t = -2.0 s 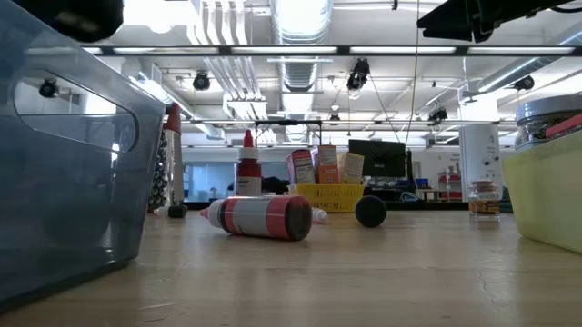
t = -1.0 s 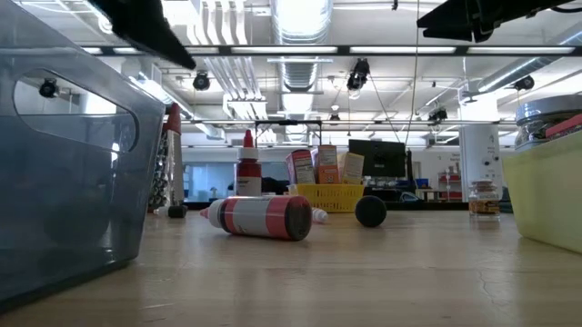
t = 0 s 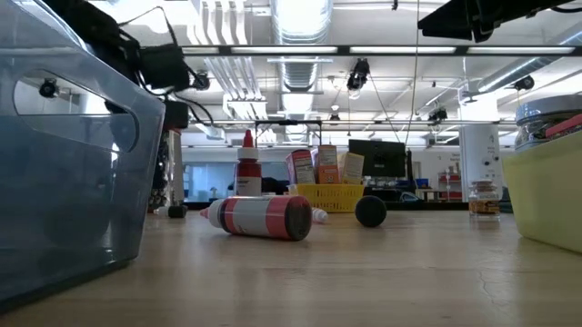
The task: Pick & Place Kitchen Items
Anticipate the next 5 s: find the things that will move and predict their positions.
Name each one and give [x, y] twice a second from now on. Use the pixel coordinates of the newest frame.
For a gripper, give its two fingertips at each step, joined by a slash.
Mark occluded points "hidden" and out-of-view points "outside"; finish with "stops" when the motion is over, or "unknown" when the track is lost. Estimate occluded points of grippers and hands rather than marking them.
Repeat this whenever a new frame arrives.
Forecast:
small bottle with black cap: [171, 212] [171, 211] [172, 209] [178, 202] [208, 115] [245, 54] [283, 27] [326, 20] [348, 14] [355, 16] [356, 17]
robot's left gripper: [160, 189]/[160, 188] [165, 209]/[163, 210] [162, 217]/[160, 218] [169, 212]/[168, 212] [200, 137]/[198, 134] [235, 36]/[235, 28] [276, 46]/[275, 40] [320, 35]/[320, 30] [341, 24]/[341, 19] [347, 30]/[348, 26] [347, 30]/[348, 26]
robot's right gripper: [418, 26]/[422, 33] [418, 26]/[422, 32] [418, 25]/[423, 33] [417, 24]/[423, 34] [417, 24]/[423, 34] outside/[397, 23] outside/[357, 21] outside/[352, 22] outside/[353, 26] [360, 1]/[353, 23] [359, 6]/[354, 20]

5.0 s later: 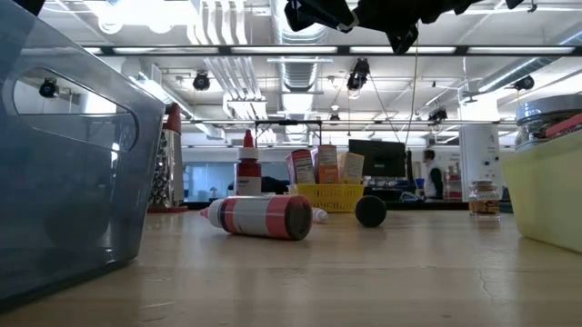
robot's left gripper: [347, 30]/[348, 26] [347, 30]/[348, 26] [348, 31]/[349, 24] [294, 52]/[295, 34] [297, 58]/[302, 46] [299, 4]/outside outside outside outside outside outside
robot's right gripper: [359, 6]/[354, 20] [358, 10]/[355, 18] [357, 11]/[355, 18] [364, 26]/[361, 33] [367, 15]/[363, 23] outside stops

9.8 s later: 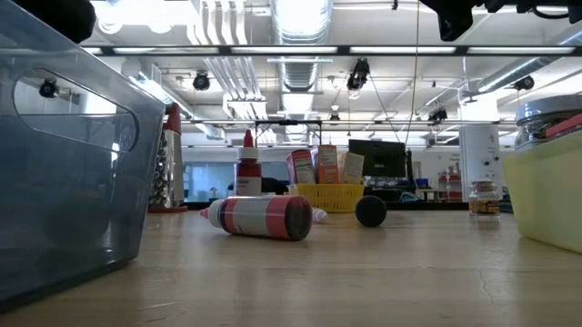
robot's left gripper: outside outside outside outside outside outside outside outside outside outside [159, 28]/[156, 25]

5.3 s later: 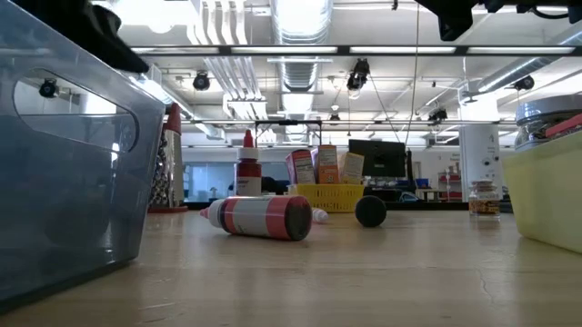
robot's left gripper: [151, 67]/[148, 68] [133, 143]/[128, 148] [130, 155]/[125, 162] [130, 155]/[125, 161] [130, 155]/[125, 161] [141, 136]/[137, 139] [175, 24]/[173, 16] outside [204, 22]/[202, 1] [225, 56]/[224, 42] [223, 80]/[222, 69]

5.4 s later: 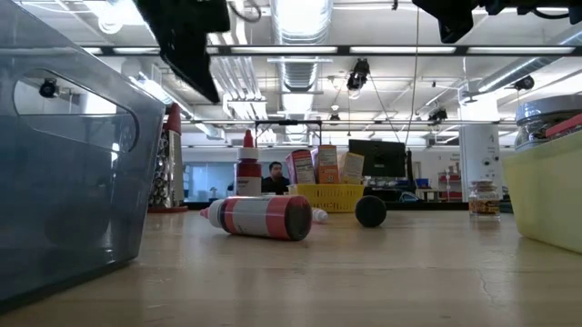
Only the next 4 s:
small dark item: hidden hidden hidden hidden hidden hidden hidden [258, 161] [302, 56]
robot's left gripper: [219, 103]/[218, 97] [208, 151]/[200, 151] [231, 177]/[219, 179] [250, 186]/[236, 186] [262, 202]/[247, 202] [262, 212]/[248, 212] [250, 219]/[244, 220] [261, 176]/[259, 176] [311, 54]/[312, 51]

